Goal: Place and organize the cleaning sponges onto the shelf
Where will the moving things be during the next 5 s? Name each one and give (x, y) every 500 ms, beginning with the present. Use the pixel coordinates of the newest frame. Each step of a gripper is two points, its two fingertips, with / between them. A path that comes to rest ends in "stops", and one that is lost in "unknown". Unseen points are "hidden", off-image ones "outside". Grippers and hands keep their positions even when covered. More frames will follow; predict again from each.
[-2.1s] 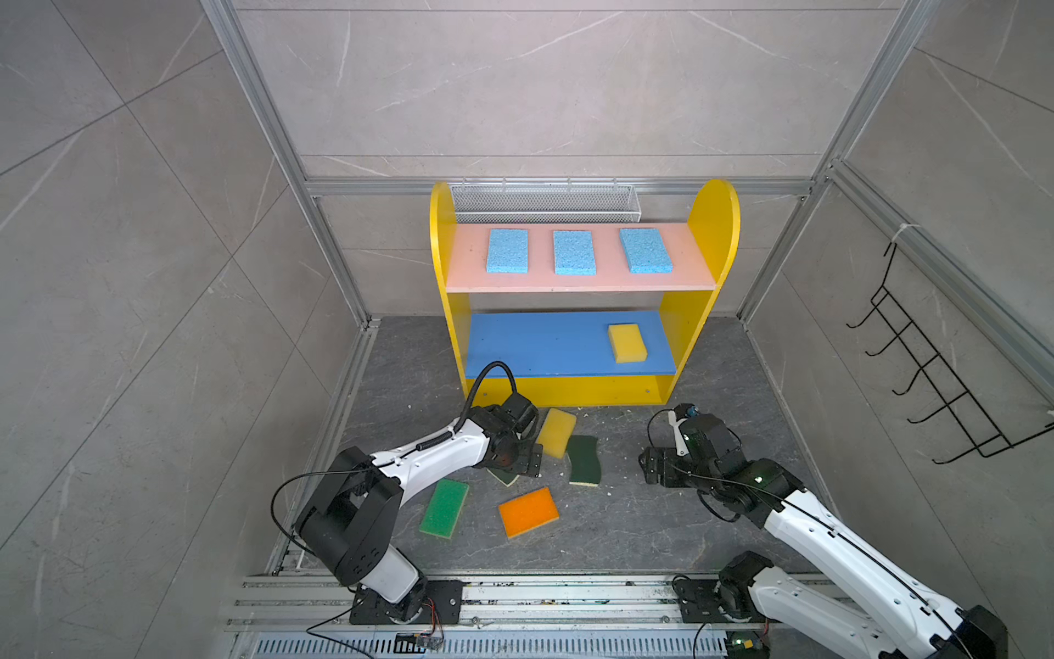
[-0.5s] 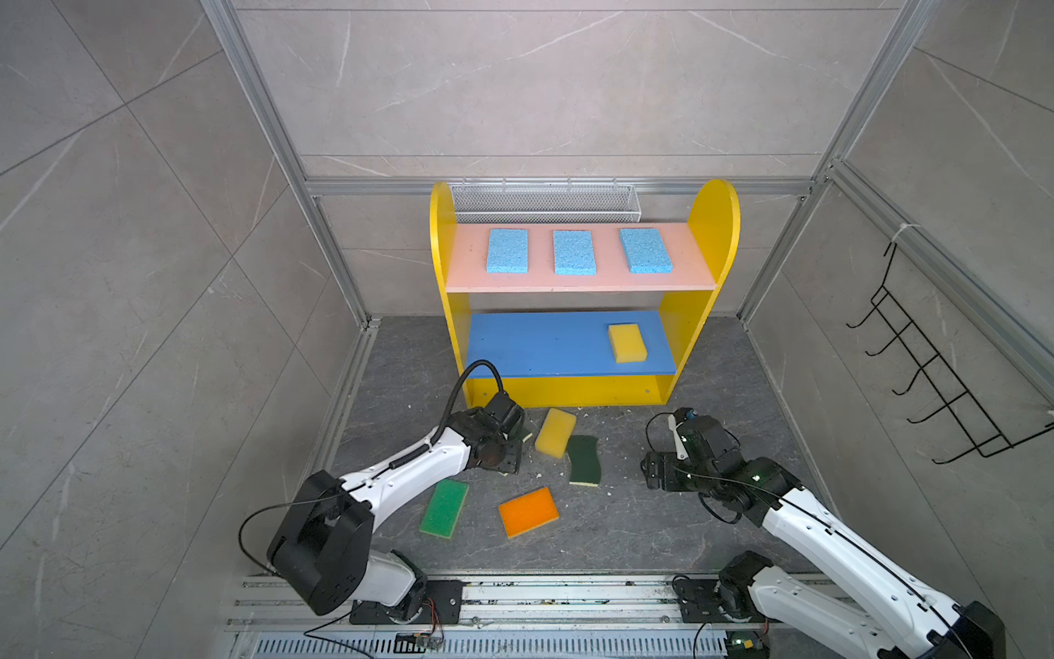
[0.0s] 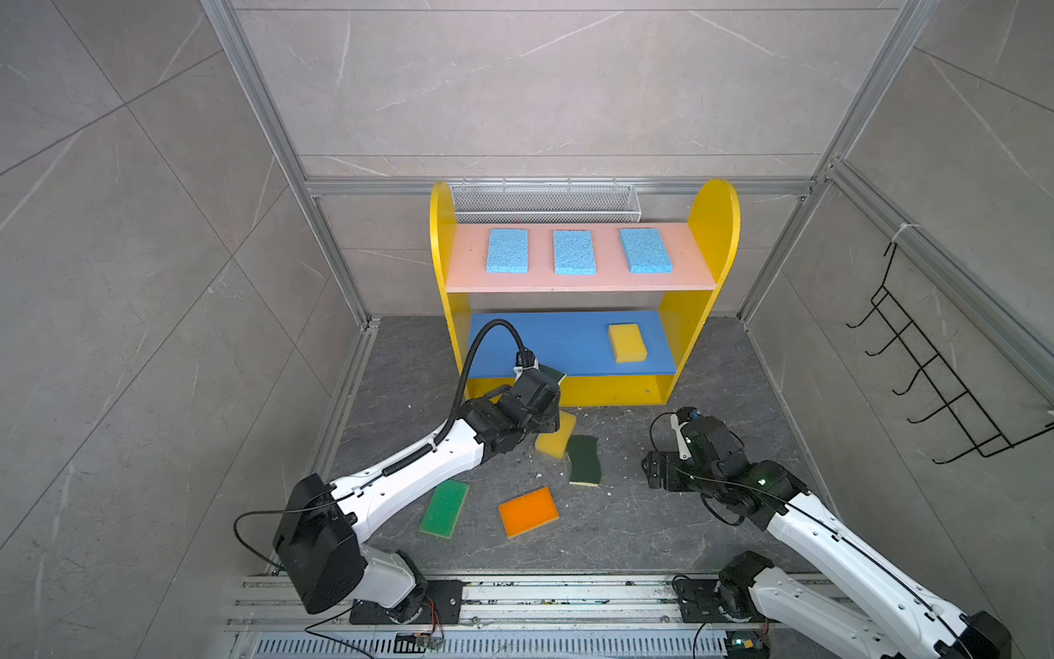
dark green wavy scouring sponge: (545, 386) (567, 351) (563, 338) stops
robot's left gripper: (525, 406)/(553, 405) (551, 372)/(577, 367) (550, 358)/(575, 351) (552, 358)/(580, 348) (549, 358)/(580, 346) (550, 356)/(579, 345) (541, 361)/(571, 347) (547, 360)/(579, 344) (539, 370)/(572, 355) (525, 382)/(567, 375) (483, 410)/(527, 409)

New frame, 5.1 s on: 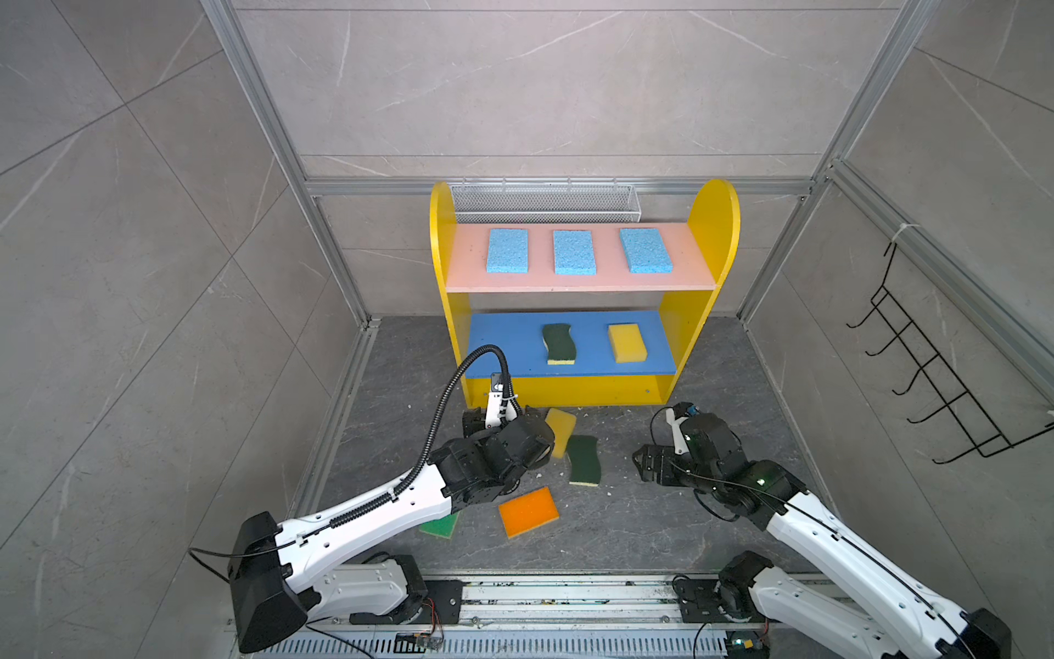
robot's left gripper: (481, 411)/(526, 409) (444, 427)/(486, 419) (435, 426)/(477, 415) (426, 425)/(467, 412) (426, 423)/(468, 411) (419, 422)/(461, 408) stops
robot's right gripper: (633, 457)/(670, 459) (577, 404)/(615, 402) (542, 370)/(583, 365) (543, 355)/(583, 352) (541, 353)/(581, 350) (544, 352)/(581, 349) (553, 350)/(582, 349) stops

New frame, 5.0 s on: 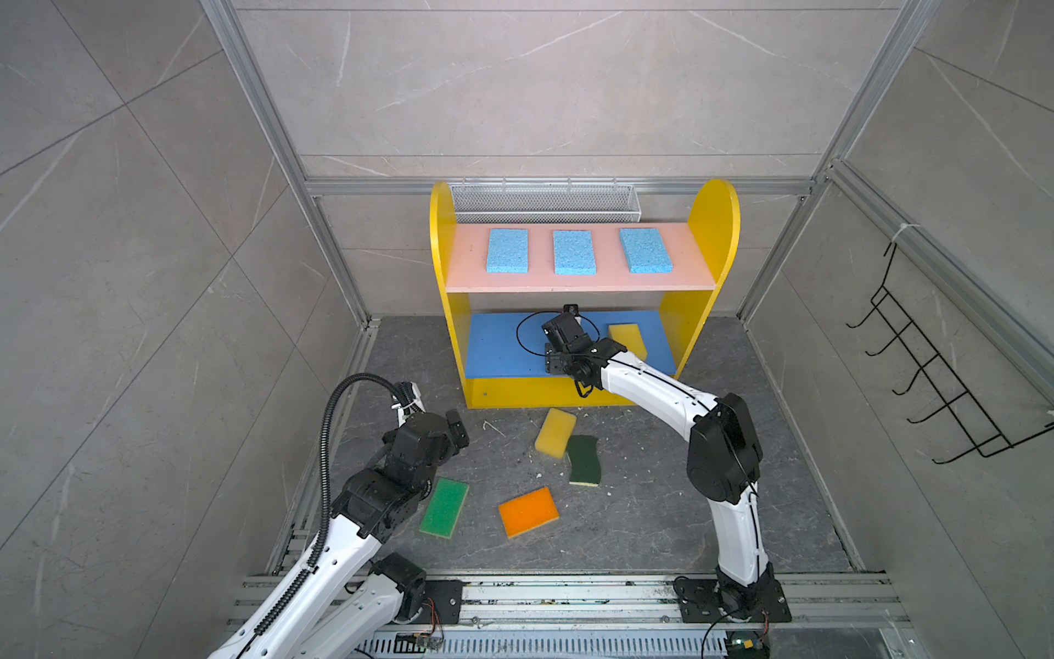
yellow sponge: (555, 433) (555, 433) (555, 433) (555, 433) (555, 433) (555, 433) (555, 433) (555, 433) (555, 432) (536, 404) (512, 366)
robot's left gripper: (413, 427)/(455, 413) (412, 427)/(454, 413) (420, 432)/(461, 419) (466, 443)/(505, 443) (509, 439)/(547, 448) (535, 434)/(572, 447) (534, 437)/(571, 450) (525, 441)/(560, 453) (529, 439)/(559, 450) (513, 434)/(539, 441) (490, 399)/(520, 401)
robot's right gripper: (553, 354)/(583, 353) (556, 357)/(587, 355) (553, 367)/(589, 363) (597, 406)/(639, 402) (647, 435)/(694, 434) (658, 436)/(703, 441) (660, 437)/(704, 442) (659, 438)/(704, 443) (659, 438)/(704, 443) (655, 437)/(699, 440) (650, 432)/(692, 435)

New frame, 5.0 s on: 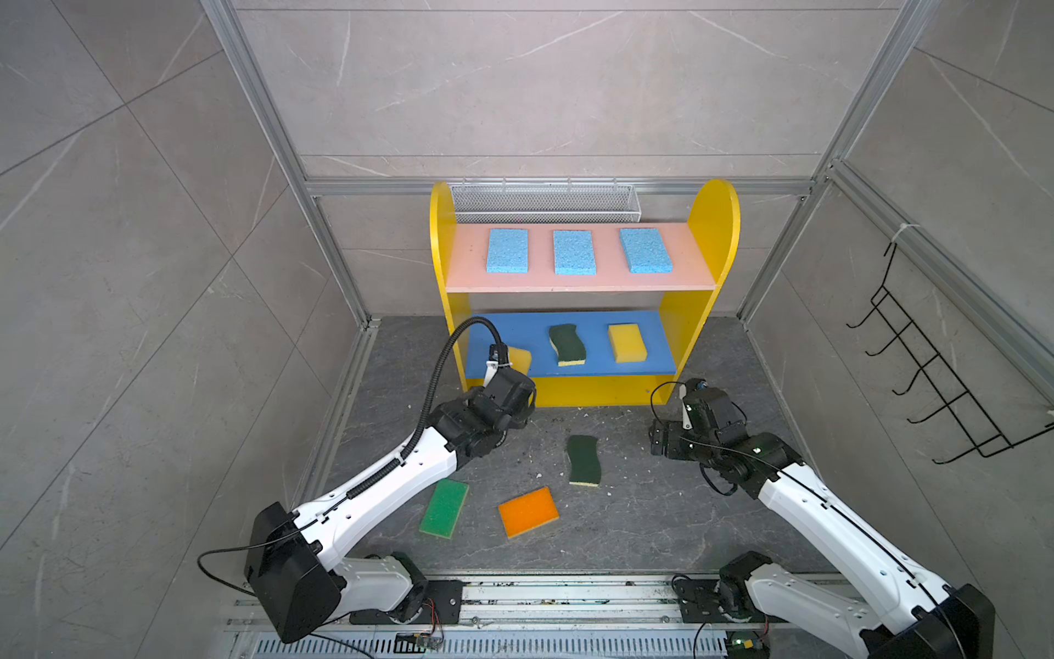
yellow sponge: (512, 366) (503, 351) (505, 344) stops
robot's left gripper: (488, 395)/(518, 396) (486, 377)/(514, 375) (485, 366)/(513, 363) (490, 363)/(520, 361) (487, 361)/(520, 359) (478, 374)/(513, 371) (456, 400)/(492, 396) (489, 388)/(510, 385) (502, 371)/(519, 369) stops

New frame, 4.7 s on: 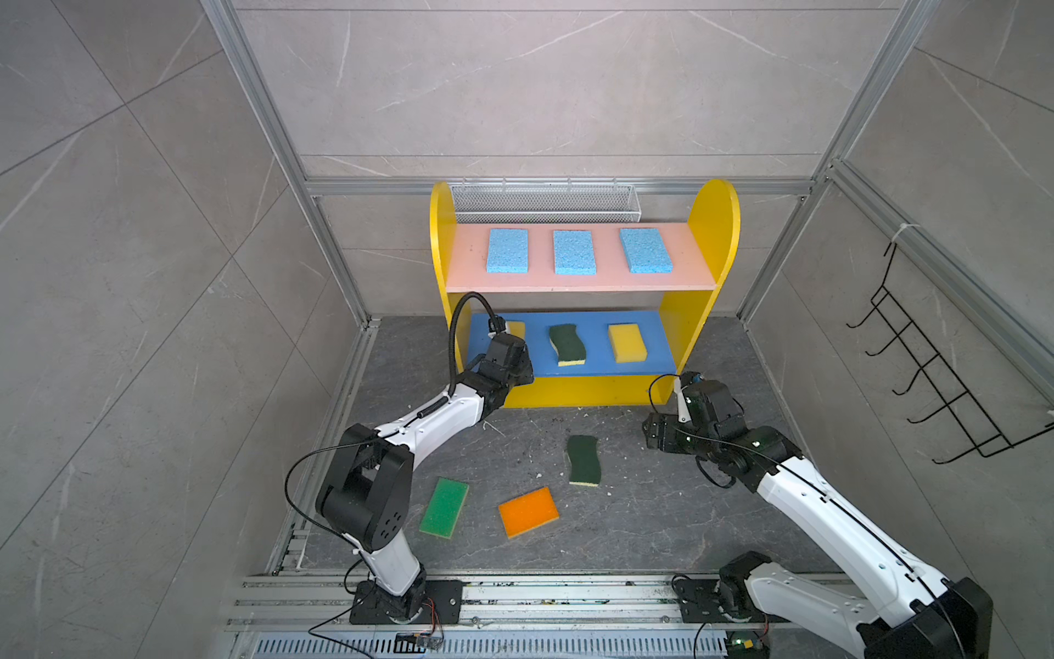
robot's left gripper: (509, 362)/(524, 360) (496, 364)/(513, 360) (463, 366)/(483, 363) (444, 397)/(465, 394) (438, 399)/(459, 396) stops
robot's right gripper: (643, 426)/(681, 429) (640, 423)/(677, 426) (606, 407)/(641, 405) (583, 384)/(610, 382) (577, 370)/(598, 369) (564, 364)/(597, 362) (560, 359)/(594, 357) (554, 363)/(587, 360) stops

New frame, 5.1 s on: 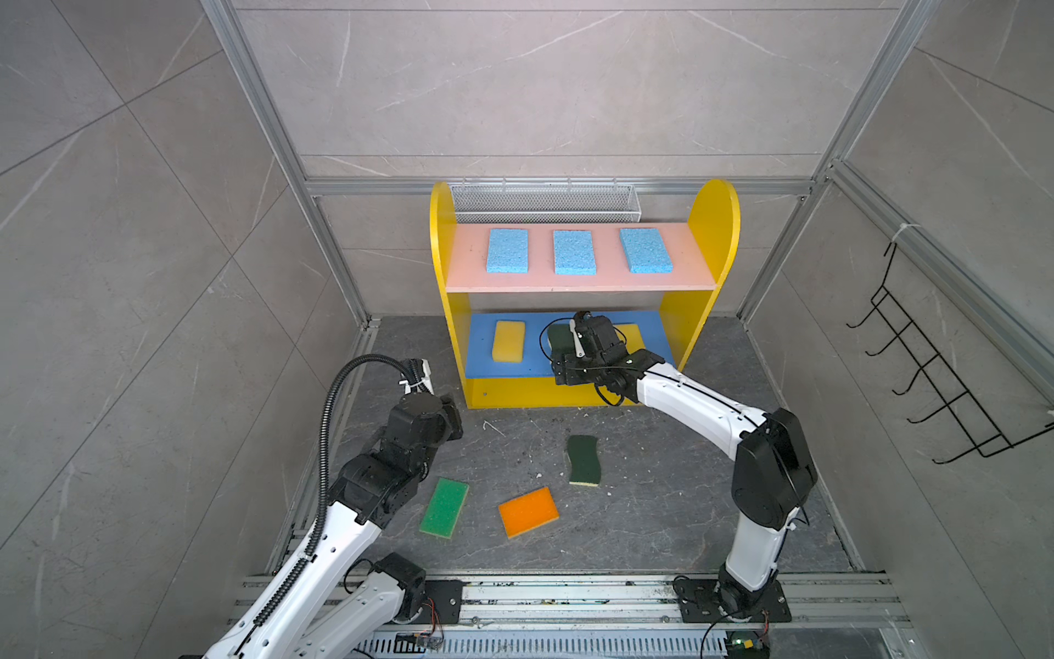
robot's left gripper: (431, 399)/(451, 396) (431, 401)/(451, 398) (429, 401)/(449, 398) (427, 401)/(447, 398) (427, 401)/(447, 398) (427, 401)/(447, 398) (428, 406)/(451, 403) (420, 449)/(455, 443) (422, 495)/(463, 486) (422, 505)/(463, 497) (432, 499)/(470, 497)
robot's right gripper: (552, 366)/(584, 362) (554, 362)/(588, 357) (548, 365)/(583, 360) (549, 361)/(585, 357) (552, 361)/(587, 358) (551, 364)/(587, 360) (576, 370)/(617, 366) (615, 413)/(660, 408) (655, 422)/(701, 428) (671, 420)/(714, 433) (665, 421)/(706, 435)

